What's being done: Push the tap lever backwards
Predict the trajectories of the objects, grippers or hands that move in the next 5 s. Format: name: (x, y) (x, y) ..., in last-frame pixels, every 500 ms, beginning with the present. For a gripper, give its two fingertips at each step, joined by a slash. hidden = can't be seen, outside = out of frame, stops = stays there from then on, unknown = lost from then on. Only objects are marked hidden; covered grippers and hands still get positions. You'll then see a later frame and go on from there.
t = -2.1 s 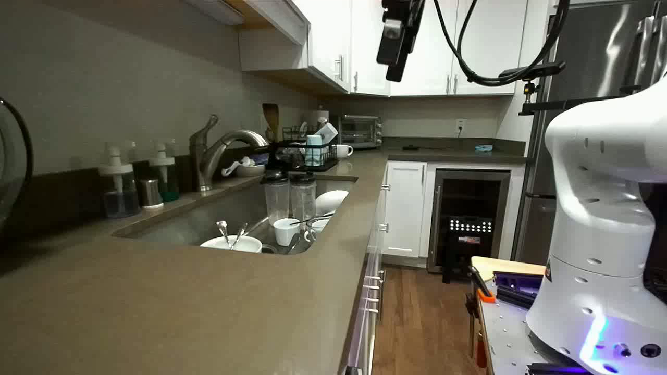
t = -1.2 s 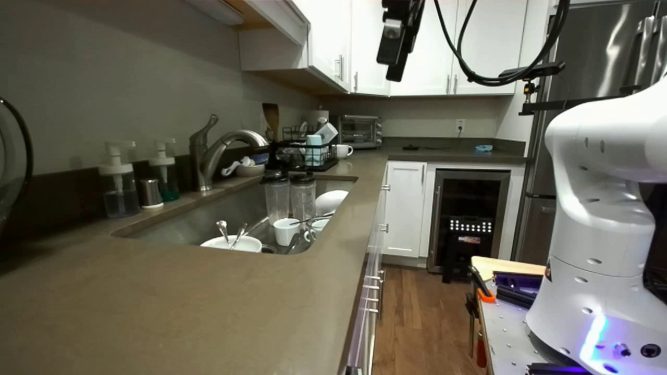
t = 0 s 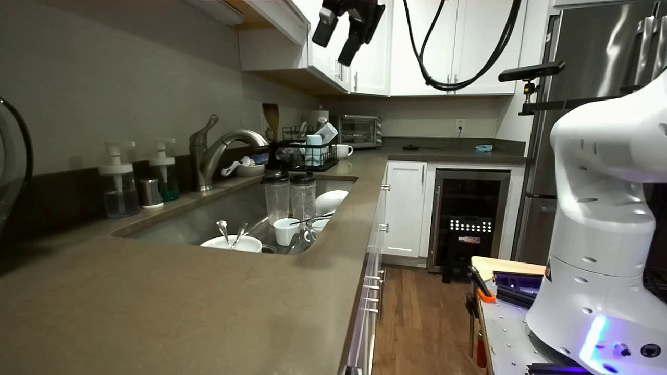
gripper: (343, 64)/(320, 46) (327, 67)/(301, 50) (311, 61)/(282, 41) (290, 74)/(261, 60) (263, 77)/(233, 70) (241, 79)/(210, 71) (238, 88)/(207, 81) (233, 84)/(201, 75) (234, 98)/(204, 90) (235, 113)/(208, 107) (225, 117)/(210, 115)

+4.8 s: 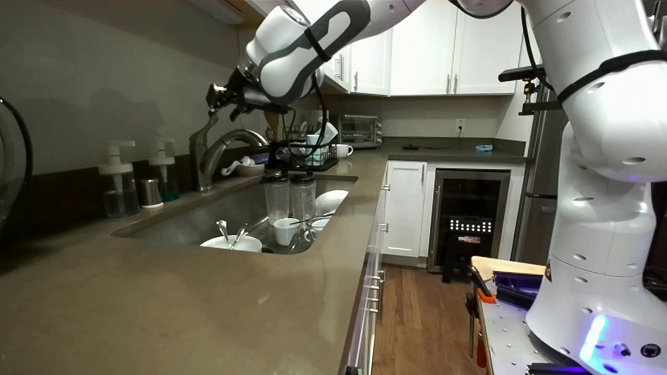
gripper: (231, 119)/(211, 116) (219, 117)/(213, 116) (216, 116)/(215, 116) (216, 116)/(216, 116) (217, 117)/(216, 117) (225, 131)/(225, 131) (225, 130)/(225, 130) (218, 122)/(218, 122) (213, 116)/(213, 116) (208, 112)/(208, 112) (205, 111)/(205, 111)

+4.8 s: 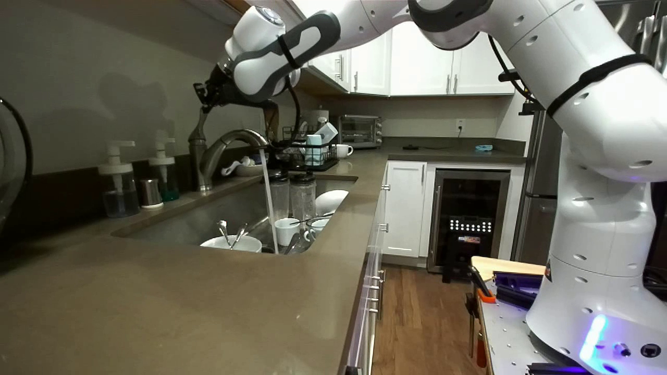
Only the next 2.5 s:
gripper: (205, 111)/(205, 111) (207, 109)/(206, 109) (216, 106)/(215, 106) (228, 107)/(228, 107) (248, 104)/(248, 104) (268, 104)/(266, 104)

